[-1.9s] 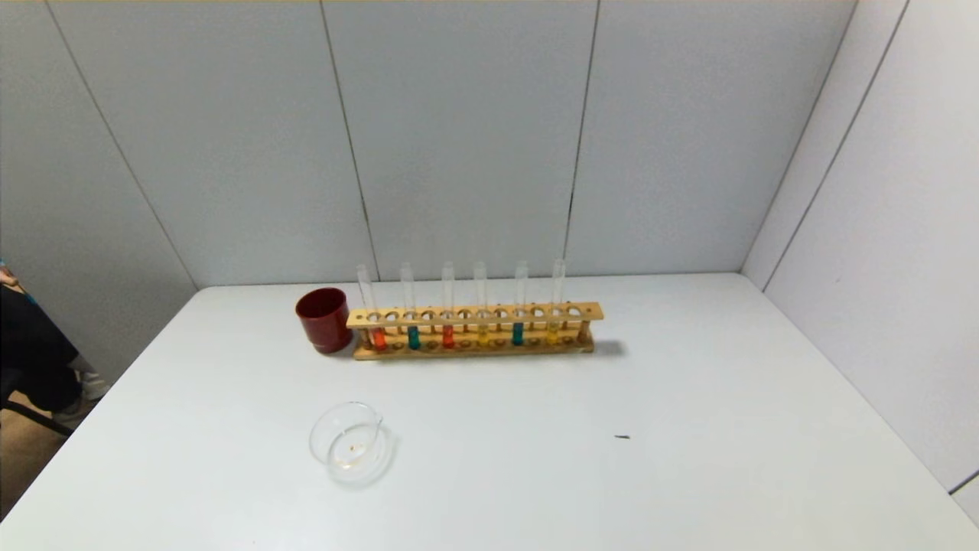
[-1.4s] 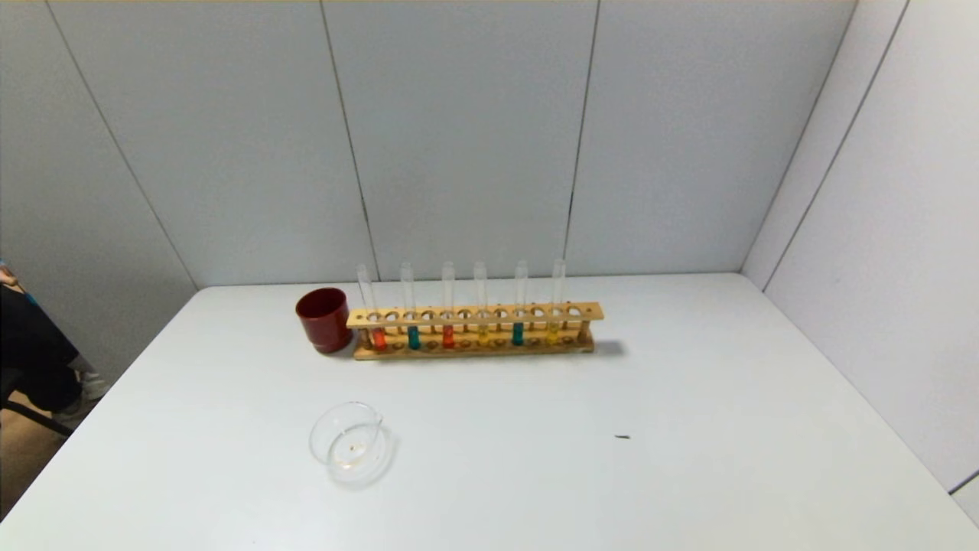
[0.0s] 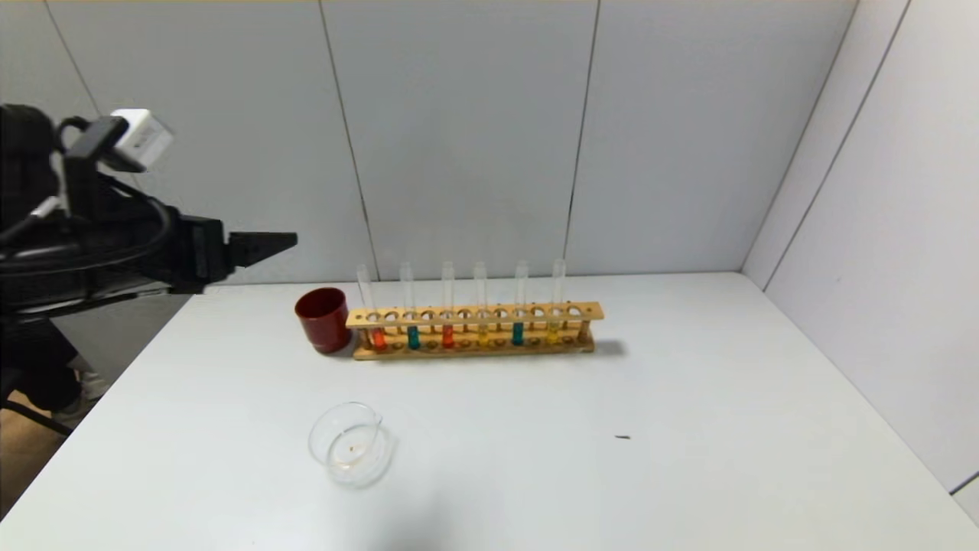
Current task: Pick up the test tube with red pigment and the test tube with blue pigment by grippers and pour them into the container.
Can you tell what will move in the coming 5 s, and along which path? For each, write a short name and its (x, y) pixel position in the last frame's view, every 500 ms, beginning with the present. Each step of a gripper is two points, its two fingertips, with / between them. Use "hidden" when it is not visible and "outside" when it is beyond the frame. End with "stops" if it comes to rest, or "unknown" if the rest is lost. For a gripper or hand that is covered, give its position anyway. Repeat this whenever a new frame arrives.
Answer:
test tube with red pigment: (372, 308) (372, 308) (372, 308) (372, 308) (372, 308) (371, 307) (364, 286) (350, 235) (310, 241) (261, 295) (259, 329)
robot's left gripper: (234, 220)/(302, 229) (304, 239)/(361, 247) (321, 266)/(375, 274) (333, 273)/(386, 282) (352, 284)/(383, 290) (371, 289)/(378, 291) (367, 265)/(376, 267) (350, 200)/(359, 202) (310, 221)/(320, 224) (261, 288)/(267, 298) (277, 318)/(278, 330)

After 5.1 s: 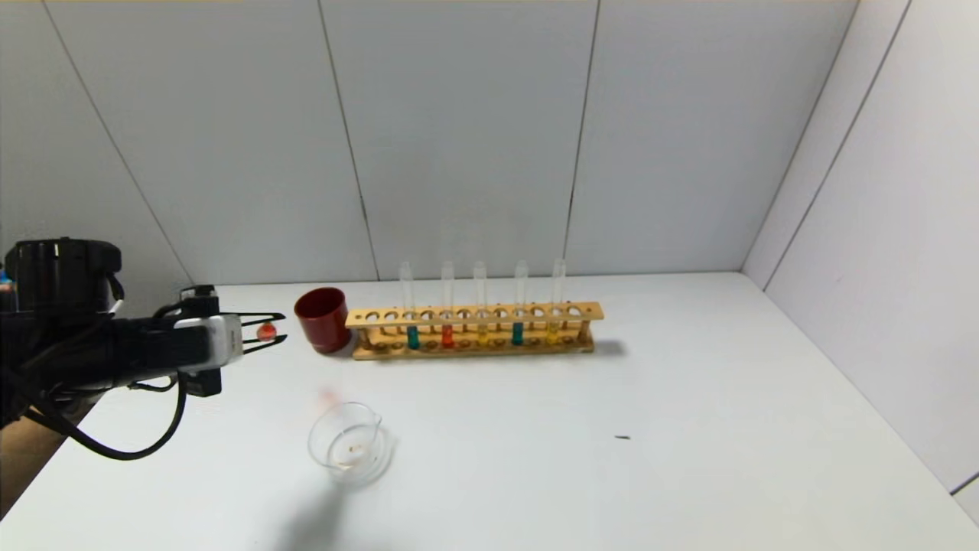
test tube with red pigment: (260, 332) (287, 340) (291, 341) (297, 339) (306, 340) stops
robot's left gripper: (278, 319)/(279, 332) (301, 333)/(300, 345) (302, 337)/(300, 348) (315, 336)/(312, 347) (318, 334)/(315, 344) (318, 336)/(315, 346) (319, 337)/(315, 346) stops

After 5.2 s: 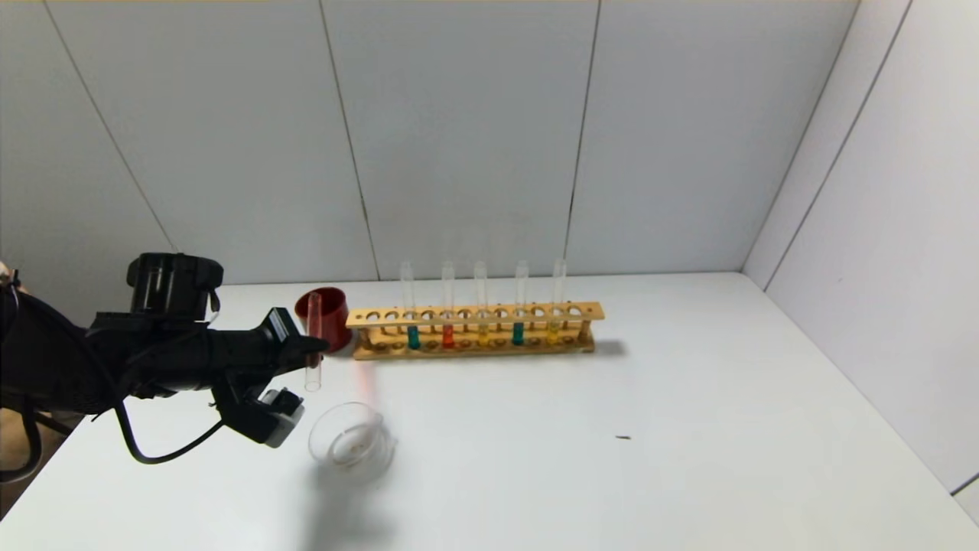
test tube with red pigment: (314, 343) (319, 341) (320, 341) (320, 340) (324, 336) (325, 332) (324, 328) (323, 324) (324, 319) (321, 309) (311, 311)
robot's left gripper: (327, 345)/(321, 353) (330, 346)/(324, 353) (330, 346)/(324, 353) (330, 347)/(324, 353) (335, 342)/(328, 348) (334, 338)/(327, 344) (332, 335)/(325, 340) (331, 330)/(324, 335) (333, 326)/(326, 330) (331, 316)/(324, 319) (328, 314)/(321, 317)

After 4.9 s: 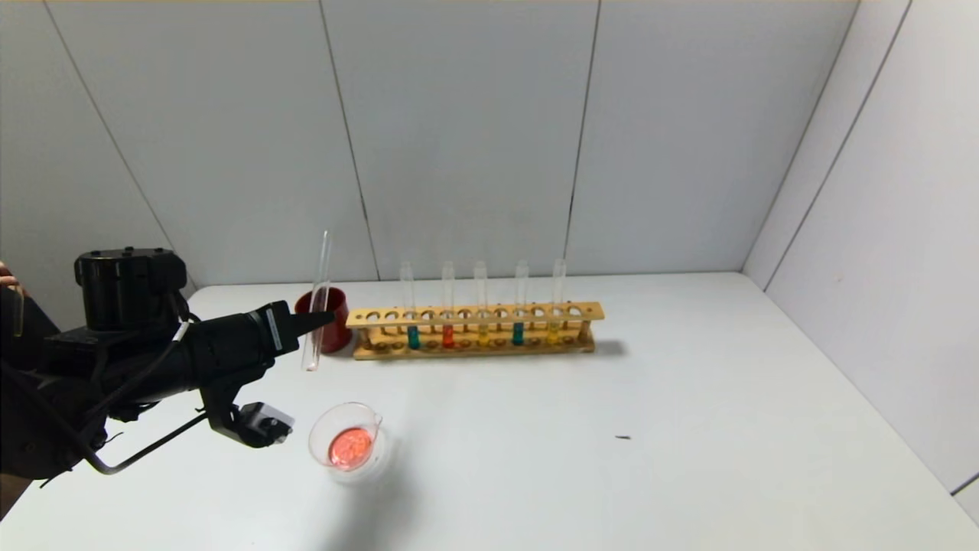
test tube with red pigment: (318, 302) (292, 336) (291, 340) (281, 293) (286, 250) (303, 255) (316, 281) (321, 293) (328, 298) stops
robot's left gripper: (328, 313)/(321, 316) (303, 342)/(297, 350) (288, 335)/(291, 347) (281, 272)/(290, 278) (284, 223)/(293, 226) (301, 231)/(309, 234) (317, 261)/(324, 263) (322, 269)/(329, 271) (319, 272)/(336, 277) (305, 261)/(348, 274) (300, 223)/(350, 240)

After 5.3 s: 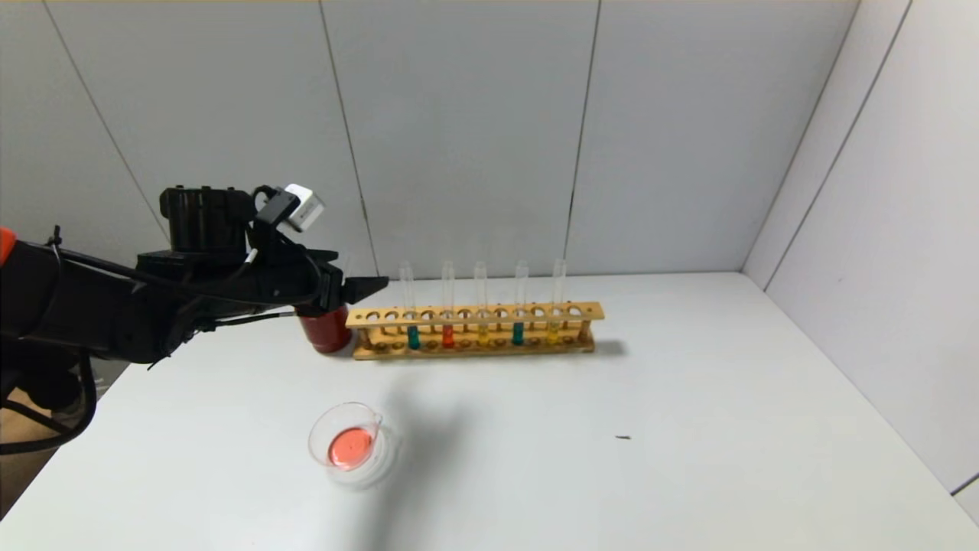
test tube with blue pigment: (410, 306) (410, 306) (410, 306) (410, 306) (409, 305) (408, 301) (400, 273) (382, 242) (353, 252) (322, 278) (309, 309)
robot's left gripper: (338, 253)/(387, 276) (365, 274)/(412, 298) (382, 281)/(426, 302) (393, 283)/(436, 304) (408, 283)/(430, 293) (416, 285)/(423, 288) (410, 253)/(418, 257) (394, 203)/(402, 207) (357, 243)/(364, 252) (337, 274)/(340, 286) (331, 318)/(330, 331)

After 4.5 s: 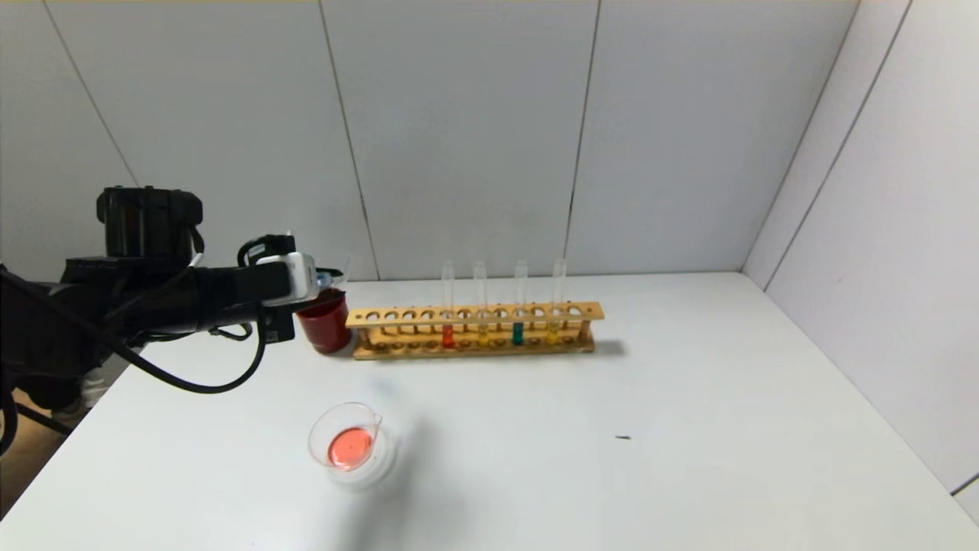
test tube with blue pigment: (320, 280) (308, 311) (297, 343) (305, 344) (311, 344) (314, 345) stops
robot's left gripper: (337, 275)/(339, 287) (330, 321)/(329, 333) (318, 335)/(316, 346) (331, 334)/(328, 345) (333, 339)/(329, 349) (333, 342)/(329, 352) (333, 343)/(329, 353) (334, 343)/(329, 353) stops

